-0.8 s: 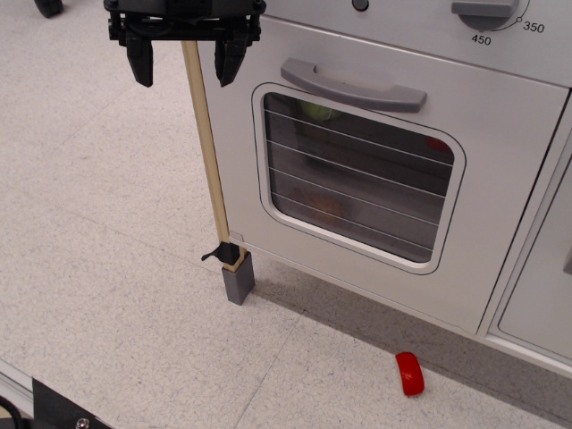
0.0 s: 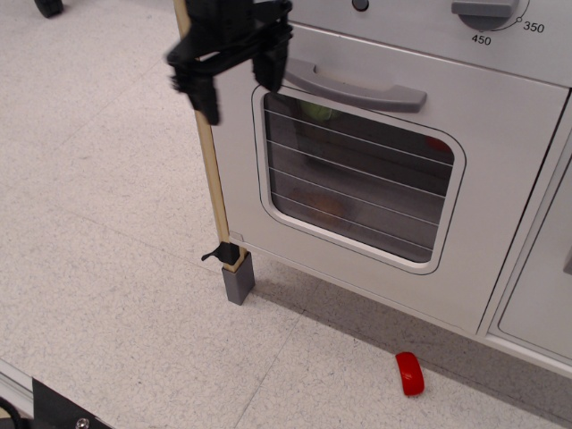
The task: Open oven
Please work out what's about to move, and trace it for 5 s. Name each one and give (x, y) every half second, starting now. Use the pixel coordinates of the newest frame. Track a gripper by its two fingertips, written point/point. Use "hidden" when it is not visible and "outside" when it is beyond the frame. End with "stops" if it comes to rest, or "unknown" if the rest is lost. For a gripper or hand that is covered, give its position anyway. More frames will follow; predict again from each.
white oven door with window and gray handle: (363, 170) (363, 170) (363, 170) (362, 173) (349, 189) (330, 206) (321, 212) (325, 210) (325, 210) (307, 219) (258, 229)
black robot gripper: (214, 123)/(273, 91) (279, 134)/(320, 93) (344, 144)/(366, 94) (369, 153)/(383, 98) (333, 175)/(355, 115) (267, 189)/(300, 128) (244, 158)/(282, 98) (316, 140)/(350, 86) (344, 170)/(381, 116) (284, 185)/(340, 126) (212, 169)/(280, 119)

